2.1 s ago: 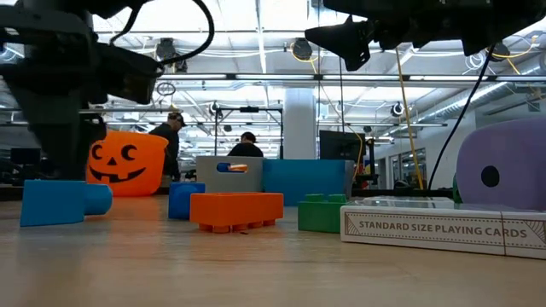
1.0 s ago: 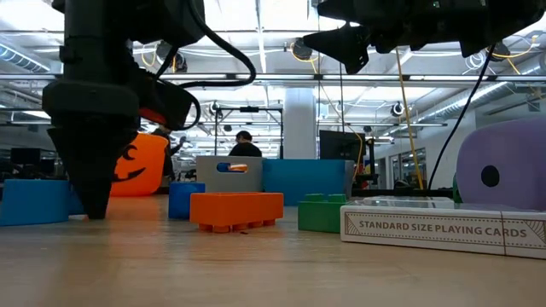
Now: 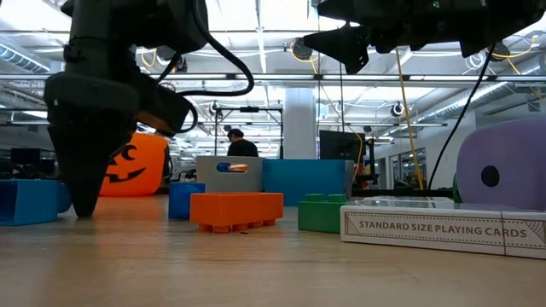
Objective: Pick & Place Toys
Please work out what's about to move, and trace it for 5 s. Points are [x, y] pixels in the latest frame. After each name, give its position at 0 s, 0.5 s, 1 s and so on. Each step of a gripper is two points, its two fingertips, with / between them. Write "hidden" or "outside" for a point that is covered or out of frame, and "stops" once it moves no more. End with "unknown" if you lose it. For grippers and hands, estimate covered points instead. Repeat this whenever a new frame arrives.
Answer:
light blue toy block: [28, 201] [28, 201] [28, 201] [31, 201] [46, 200] [55, 199] [61, 199] [67, 198] [113, 167] [171, 130] [229, 93]
robot's left gripper: [69, 215]/[68, 218] [109, 171]/[106, 158] [65, 154]/[3, 152] [40, 179]/outside [112, 162]/[81, 182] [98, 163]/[72, 182] [78, 189]/[51, 213] [78, 182]/[64, 205] [91, 185]/[91, 186] [168, 103]/[168, 104] [231, 93]/[231, 93]

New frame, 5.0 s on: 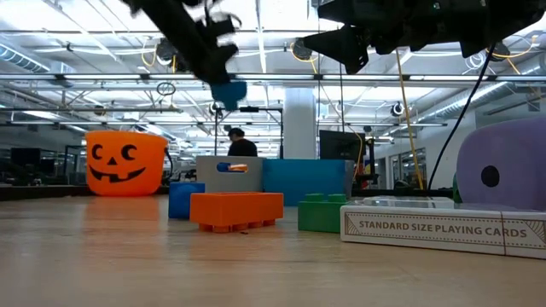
light blue toy block: [229, 93] [235, 116] [241, 139] [246, 157] stops
robot's left gripper: [231, 93]/[231, 93] [246, 147]/[246, 147] [249, 156]/[250, 156] [246, 157]/[252, 156] [225, 118]/[239, 115] [226, 89]/[233, 70] [191, 144]/[187, 124] [206, 161]/[204, 142] [194, 189]/[191, 161] [181, 197]/[175, 167] [183, 188]/[177, 165]

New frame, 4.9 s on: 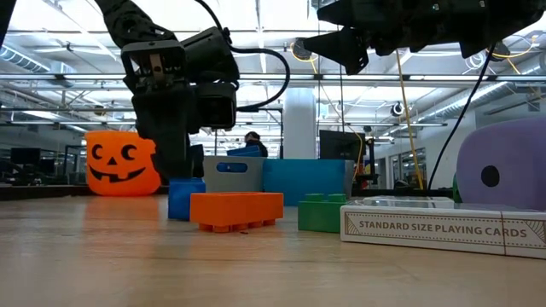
dark blue toy block: [187, 200] [184, 201] [184, 202] [184, 203] [184, 203] [185, 203] [185, 203] [183, 203] [179, 203] [176, 199] [191, 161]
robot's left gripper: [184, 189]/[178, 164] [177, 185]/[174, 174] [188, 184]/[188, 184] [192, 186]/[188, 168] [196, 185]/[186, 144] [180, 215]/[173, 180] [197, 199]/[192, 164] [192, 193]/[183, 152] [183, 193]/[167, 149] [181, 187]/[174, 171] [181, 162]/[181, 161]

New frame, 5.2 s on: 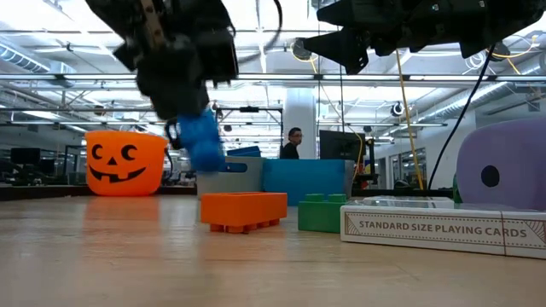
dark blue toy block: [201, 139] [235, 58] hidden hidden hidden hidden hidden hidden hidden hidden hidden
green toy brick: [324, 213] [324, 213] [324, 213] [324, 213] [324, 213] [324, 213] [324, 213] [324, 213] [324, 213] [324, 211] [322, 170]
playing card box: [450, 227] [450, 227] [450, 227] [450, 227] [450, 227] [450, 227] [450, 227] [450, 227] [454, 227] [467, 228] [467, 227]
robot's left gripper: [197, 122]/[197, 122] [229, 49]/[229, 49] [216, 119]/[216, 119] [211, 147]/[211, 147] [211, 160]/[213, 160] [212, 144]/[225, 140] [229, 97]/[238, 79] [225, 68]/[230, 49] [224, 76]/[230, 58] stops
robot's right gripper: [312, 19]/[303, 43] [311, 21]/[303, 44] [311, 21]/[303, 44] [311, 22]/[303, 45] [311, 22]/[303, 45] [311, 24]/[303, 46] [313, 25]/[304, 48] [312, 18]/[308, 45] [309, 154]/[304, 158] [319, 221]/[320, 214] [316, 164]/[315, 172]

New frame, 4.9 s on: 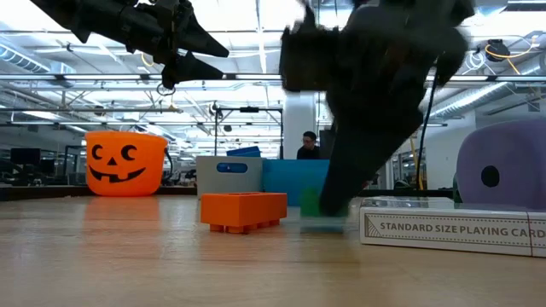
green toy brick: [324, 203] [311, 38] [311, 53] [307, 56] [308, 59] [308, 61] [307, 64] [306, 67] [273, 66] [224, 136] [227, 155]
robot's left gripper: [224, 75]/[229, 54] [232, 69]/[238, 47] [258, 77]/[265, 57] [269, 50]/[275, 27] [293, 66]/[303, 42] [297, 60]/[305, 36] [309, 81]/[320, 59] [312, 75]/[317, 66] [276, 71]/[281, 67] [227, 138]/[233, 136] [225, 154]/[234, 151]
robot's right gripper: [323, 200]/[323, 203] [311, 46]/[313, 52] [312, 57]/[316, 61] [304, 60]/[306, 66] [305, 59]/[309, 55] [304, 65]/[308, 59] [302, 65]/[306, 59] [302, 71]/[306, 64] [299, 49]/[308, 46] stops

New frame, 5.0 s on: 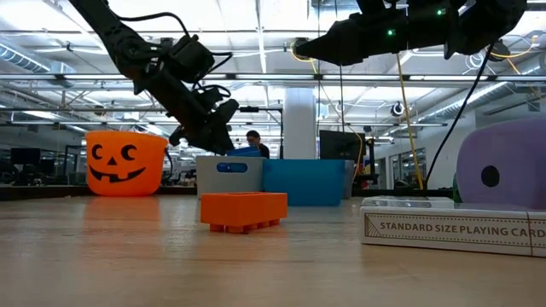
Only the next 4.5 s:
orange toy brick: [243, 211] [243, 211] [243, 211] [244, 211] [243, 209] [230, 203] [218, 196] [228, 65] [232, 85] hidden
robot's left gripper: [225, 154]/[234, 151] [226, 149]/[240, 142] [248, 103]/[252, 75] [227, 122]/[232, 87] [247, 207]/[275, 196] [225, 212]/[251, 208] [211, 211]/[217, 215] [234, 62]/[241, 56] [226, 86]/[235, 85] [237, 160]/[246, 160]
robot's right gripper: [299, 48]/[309, 45] [299, 48]/[309, 45] [299, 50]/[308, 46] [299, 44]/[308, 44] [301, 22]/[307, 25] [302, 21]/[308, 23] [302, 27]/[309, 29] stops

